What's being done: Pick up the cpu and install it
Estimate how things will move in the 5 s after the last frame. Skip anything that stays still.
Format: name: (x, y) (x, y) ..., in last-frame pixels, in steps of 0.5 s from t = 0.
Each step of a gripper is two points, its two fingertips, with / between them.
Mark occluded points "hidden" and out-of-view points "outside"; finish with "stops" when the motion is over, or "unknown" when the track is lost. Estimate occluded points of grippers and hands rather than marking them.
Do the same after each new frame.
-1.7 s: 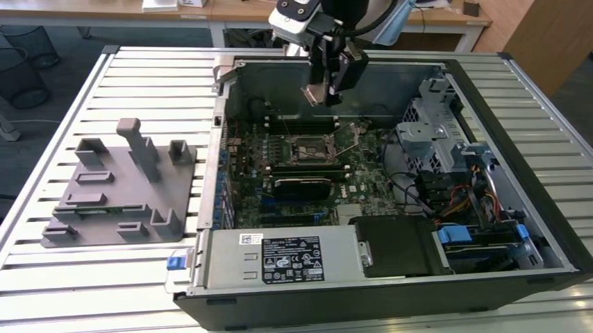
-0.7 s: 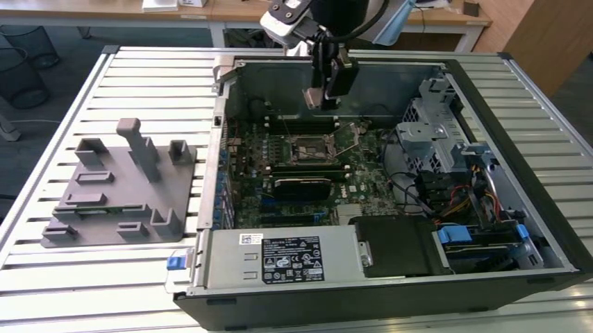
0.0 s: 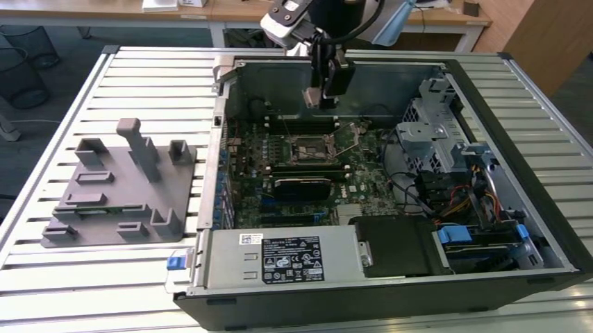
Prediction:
silver square CPU: (317, 97) (316, 99) (316, 102) (315, 105) (314, 107) (314, 110) (313, 112) (313, 114) (313, 116) stops
gripper: (324, 115)/(317, 97) (322, 118)/(317, 100) (321, 118)/(316, 101) (320, 120)/(315, 103) (320, 123)/(315, 106) (319, 126)/(314, 109) (319, 129)/(314, 112) (318, 130)/(313, 113) (318, 132)/(313, 115) stops

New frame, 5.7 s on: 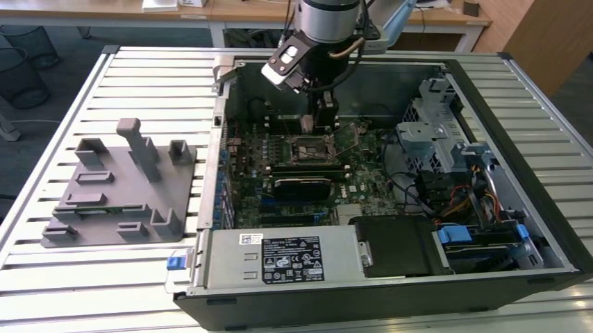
silver square CPU: (312, 123) (312, 124) (312, 126) (311, 128) (311, 129) (311, 131) (311, 133) (311, 134) stops
gripper: (317, 139)/(312, 122) (316, 140)/(312, 124) (316, 143)/(312, 126) (316, 144)/(312, 128) (315, 146)/(311, 129) (315, 147)/(311, 131) (315, 149)/(311, 133) (315, 150)/(311, 134) stops

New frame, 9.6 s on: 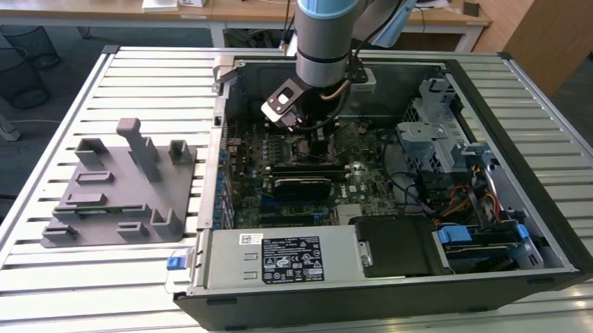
gripper: (312, 163)/(309, 146) (312, 163)/(309, 146) (312, 164)/(309, 145) (313, 162)/(310, 142) (312, 156)/(310, 144) (312, 151)/(311, 146) (311, 148)/(311, 147) (312, 147)/(312, 146) stops

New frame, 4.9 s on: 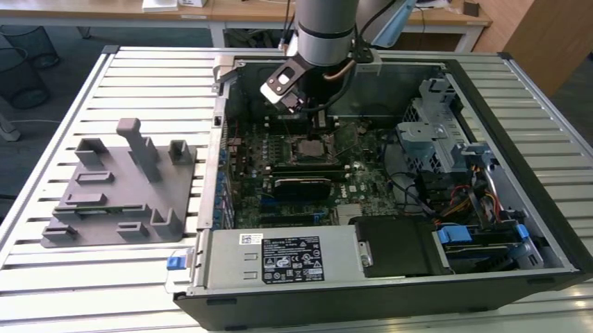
gripper: (312, 143)/(312, 143) (312, 142)/(312, 142) (312, 140)/(312, 140) (313, 135)/(313, 135) (313, 132)/(313, 132) (314, 135)/(314, 135) (319, 136)/(319, 136) (329, 136)/(329, 136) (334, 136)/(334, 136) (338, 136)/(338, 135) (342, 136)/(341, 135)

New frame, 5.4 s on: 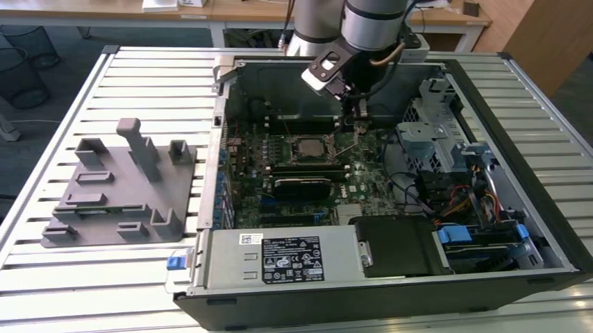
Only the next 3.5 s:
gripper: (345, 136)/(345, 135) (350, 135)/(350, 135) (355, 133)/(355, 133) (360, 133)/(359, 132) (364, 133)/(364, 132) (365, 135)/(365, 134) (364, 137)/(364, 137) (360, 137)/(360, 137)

